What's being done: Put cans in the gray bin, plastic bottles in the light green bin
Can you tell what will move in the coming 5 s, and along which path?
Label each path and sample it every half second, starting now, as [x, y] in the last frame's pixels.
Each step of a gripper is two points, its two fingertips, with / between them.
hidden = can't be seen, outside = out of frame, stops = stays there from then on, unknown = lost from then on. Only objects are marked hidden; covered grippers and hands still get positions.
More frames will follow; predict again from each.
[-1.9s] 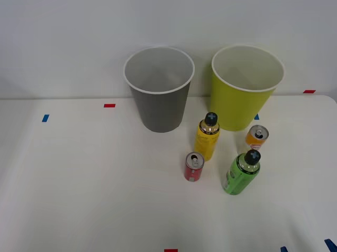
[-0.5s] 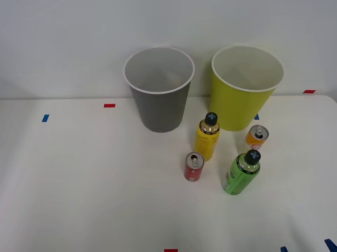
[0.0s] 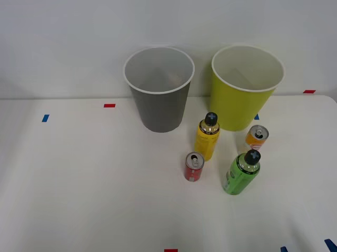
robot's right gripper: [287, 251]/[328, 244] [287, 251]/[328, 244] [287, 251]/[328, 244] [287, 251]/[328, 244] [281, 250]/[321, 243] [277, 248]/[323, 240] [271, 233]/[315, 225] [248, 206]/[286, 199] [234, 184]/[271, 178] [229, 170]/[265, 165] [227, 167]/[262, 161]

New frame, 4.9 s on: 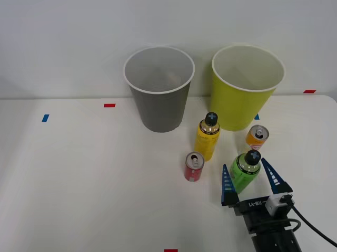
green plastic bottle: [242, 173] [242, 173] [242, 173] [242, 173] [248, 172] [253, 174] [258, 159] [263, 141] [268, 102] [273, 58] [275, 31]
robot's right gripper: [227, 167]/[262, 162] [227, 165]/[262, 160] [227, 164]/[262, 160] [227, 163]/[263, 158] [237, 162]/[256, 159] [247, 162]/[254, 162] [255, 160]/[262, 159] [255, 128]/[262, 128] [270, 84]/[276, 84] [273, 33]/[279, 35] [268, 16]/[275, 18]

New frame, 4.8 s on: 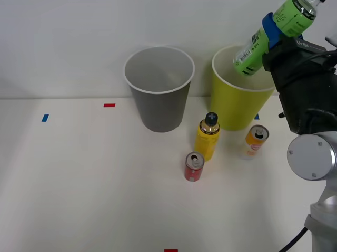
green plastic bottle: [276, 31] [272, 31] [269, 30] [261, 40] [235, 92] [237, 94] [235, 94] [241, 94] stops
robot's right gripper: [275, 15]/[281, 18] [267, 19]/[274, 20] [265, 18]/[271, 20] [253, 17]/[278, 22] [248, 16]/[284, 23] [250, 14]/[286, 22] [252, 8]/[286, 20] [271, 31]/[307, 43] [296, 93]/outside [314, 164]/outside [316, 214]/outside

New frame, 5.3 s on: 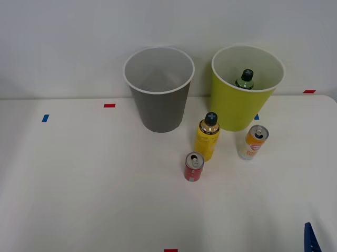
robot's right gripper: [312, 228]/outside [303, 245]/outside [303, 248]/outside stops

